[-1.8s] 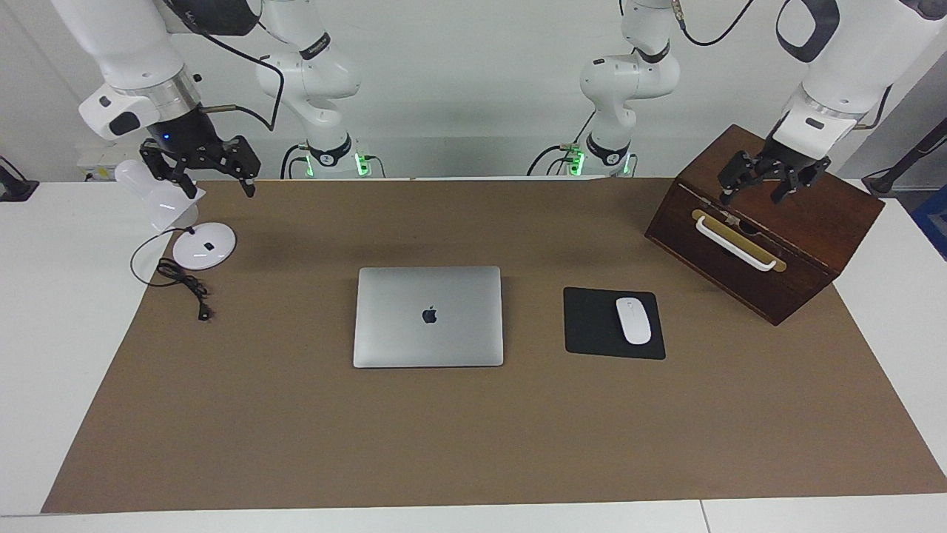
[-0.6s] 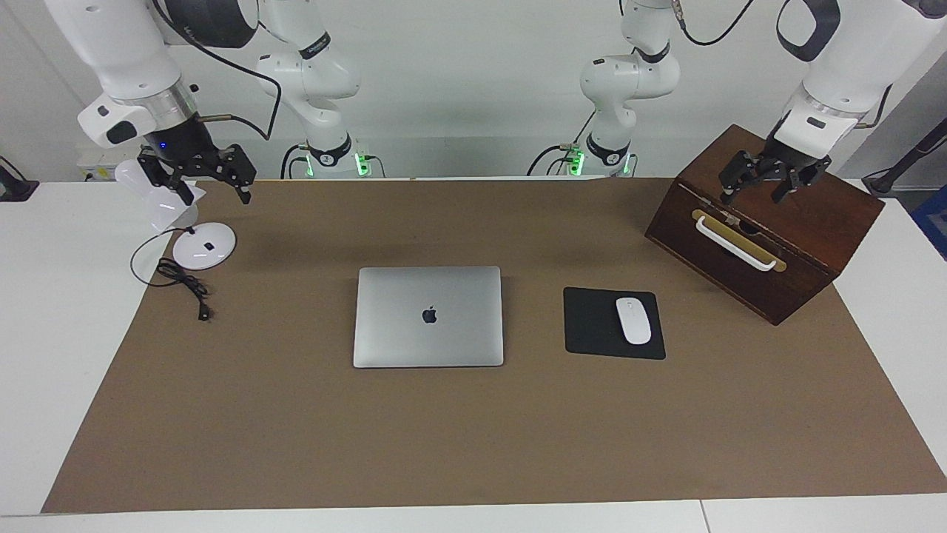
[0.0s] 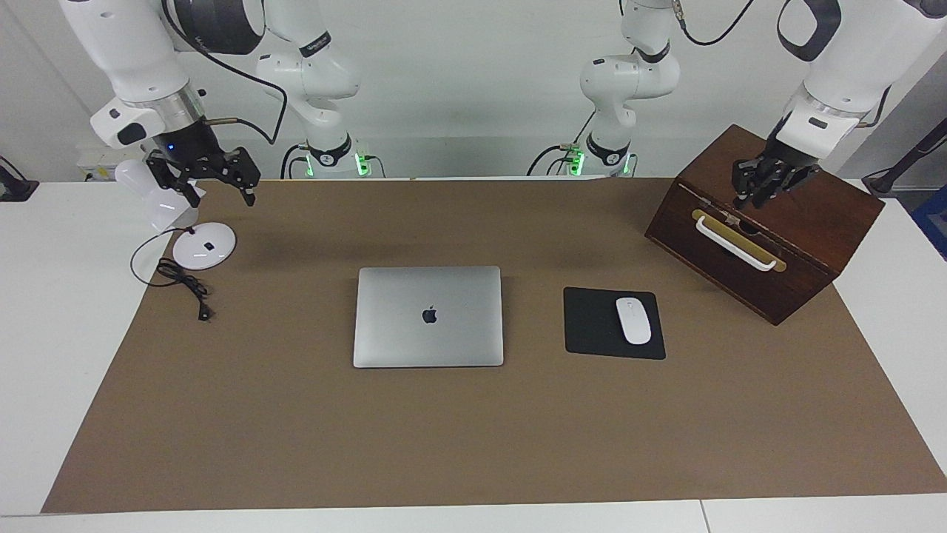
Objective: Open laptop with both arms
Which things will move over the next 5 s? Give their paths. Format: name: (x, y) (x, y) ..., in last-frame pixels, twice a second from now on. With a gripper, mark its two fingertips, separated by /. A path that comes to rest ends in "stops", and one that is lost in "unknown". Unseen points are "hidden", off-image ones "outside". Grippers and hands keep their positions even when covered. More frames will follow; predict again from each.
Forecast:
robot's left gripper: (738, 204)/(758, 203) (749, 207)/(749, 207) (727, 229)/(727, 229) (677, 242)/(677, 242) (627, 251)/(627, 251) (578, 255)/(578, 255) (541, 262)/(541, 262) (524, 267)/(525, 267) (514, 268)/(514, 268) (503, 275)/(504, 275) (499, 280)/(499, 280)
robot's right gripper: (199, 204)/(250, 203) (195, 207)/(241, 201) (231, 208)/(273, 201) (298, 208)/(337, 200) (363, 194)/(397, 188) (383, 199)/(414, 192) (407, 188)/(428, 187) (407, 189)/(427, 191) (413, 195)/(426, 203) (410, 202)/(420, 215) (405, 231)/(418, 241)

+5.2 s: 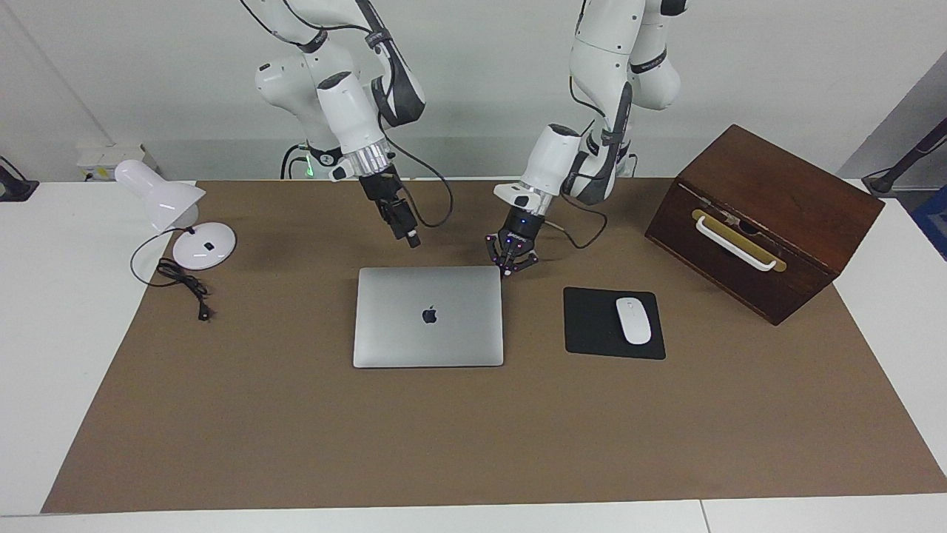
robot's right gripper: (402, 239)/(416, 246) (407, 250)/(424, 254) (408, 258)/(425, 262) (413, 265)/(430, 270) (417, 268)/(434, 272) (422, 270)/(440, 274) (429, 272)/(447, 275) (438, 276)/(457, 278) (452, 282)/(470, 282) (465, 289)/(483, 286) (474, 295)/(492, 292)

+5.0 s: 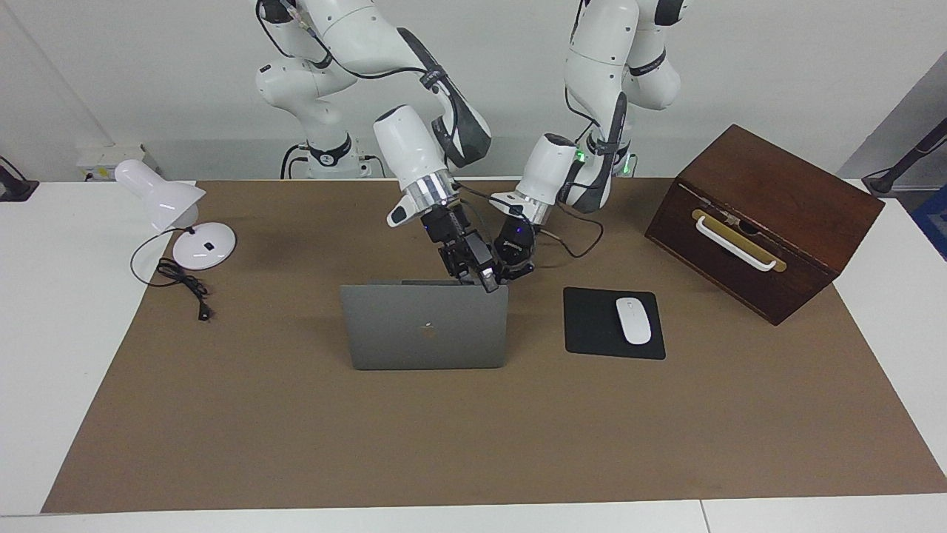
robot's left gripper: (493, 291)/(494, 291) (493, 291)/(494, 291) (493, 291)/(494, 291) (493, 291)/(493, 291) (493, 291)/(493, 291) (492, 291)/(492, 291) (491, 289)/(491, 289) (504, 266)/(504, 266) (531, 247)/(532, 247) (577, 234)/(577, 234) (602, 212)/(629, 217)
robot's right gripper: (473, 295)/(492, 291) (474, 303)/(493, 300) (469, 314)/(487, 312) (461, 325)/(479, 325) (467, 325)/(487, 327) (507, 312)/(534, 313) (464, 330)/(501, 336) (366, 310)/(414, 311) (268, 243)/(329, 238) (206, 231)/(267, 226) (233, 223)/(287, 221)

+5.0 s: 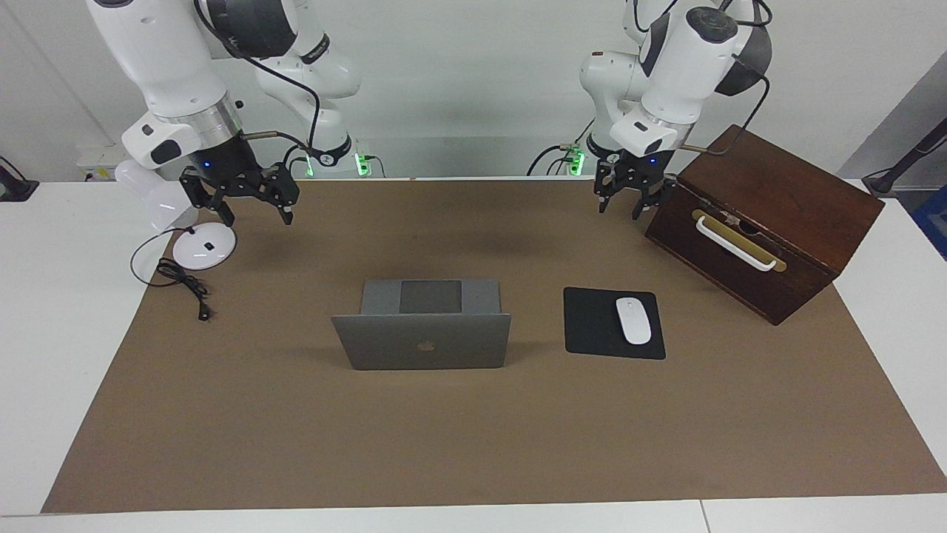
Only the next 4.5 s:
robot's left gripper: (604, 211)/(633, 216) (655, 201)/(700, 206) (706, 200)/(750, 200) (722, 192)/(768, 192) (743, 194)/(790, 192) (731, 208)/(777, 207) (729, 198)/(775, 197) (721, 195)/(765, 194) stops
robot's right gripper: (233, 223)/(287, 221) (235, 222)/(289, 220) (231, 222)/(285, 220) (225, 220)/(279, 219) (202, 211)/(255, 212) (196, 207)/(249, 209) (197, 206)/(250, 209) (199, 205)/(251, 208) (196, 209)/(249, 212) (191, 209)/(244, 212)

